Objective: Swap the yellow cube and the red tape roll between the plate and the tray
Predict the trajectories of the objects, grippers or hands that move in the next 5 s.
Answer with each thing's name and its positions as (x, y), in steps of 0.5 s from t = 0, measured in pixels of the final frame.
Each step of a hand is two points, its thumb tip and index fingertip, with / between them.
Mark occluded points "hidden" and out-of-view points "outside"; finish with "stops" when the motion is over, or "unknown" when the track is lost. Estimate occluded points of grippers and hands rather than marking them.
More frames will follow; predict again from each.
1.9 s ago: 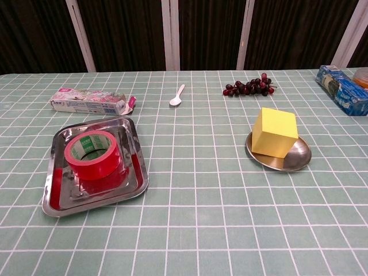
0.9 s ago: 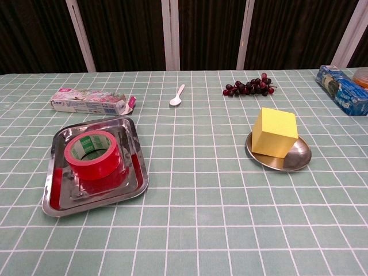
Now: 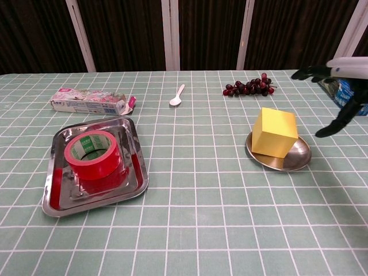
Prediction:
yellow cube: (274, 132) (274, 132) (276, 136) (247, 114) (215, 115) (192, 125) stops
left robot hand: outside outside outside outside outside outside outside outside (72, 165)/(109, 114) (85, 175)/(119, 126) (83, 176)/(117, 134)
right robot hand: (316, 135)/(292, 78) (269, 149)/(251, 98) (275, 146)/(263, 112) (244, 123)/(235, 89) (210, 125)/(203, 91) (188, 133)/(178, 95) (201, 106)/(185, 55) outside outside outside outside

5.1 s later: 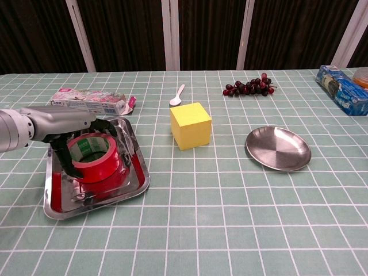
yellow cube: (191, 125) (191, 125) (191, 125) (191, 125) (191, 125) (191, 125) (191, 125) (190, 128) (184, 121) (117, 86) (87, 127)
red tape roll: (93, 158) (117, 125) (204, 162) (209, 179) stops
left robot hand: (82, 177)/(116, 135) (107, 147)/(141, 101) (192, 183)/(225, 137) (199, 187)/(235, 133) (189, 115)/(219, 56) (171, 121)/(194, 75) (188, 144)/(208, 101) (194, 143)/(214, 108) (192, 129)/(206, 103) (125, 96)/(142, 66) (92, 137)/(113, 106)

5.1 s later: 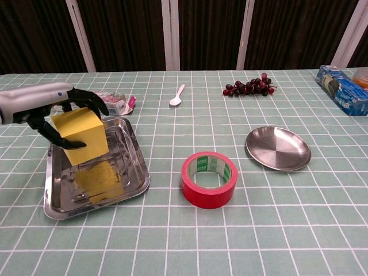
yellow cube: (81, 136) (81, 152) stops
red tape roll: (209, 179) (209, 179) (209, 179) (209, 179) (209, 179) (209, 179) (226, 158) (257, 128) (280, 137) (282, 144) (282, 144)
left robot hand: (86, 145)/(108, 114) (73, 171)/(106, 127) outside outside outside outside outside outside outside outside outside
right robot hand: outside outside outside (279, 191)/(232, 116) (219, 218)/(178, 150) (213, 204)/(180, 149) (226, 180)/(201, 138) (255, 148)/(233, 109) (280, 153)/(257, 115) (294, 148)/(267, 96) (316, 113)/(293, 52)

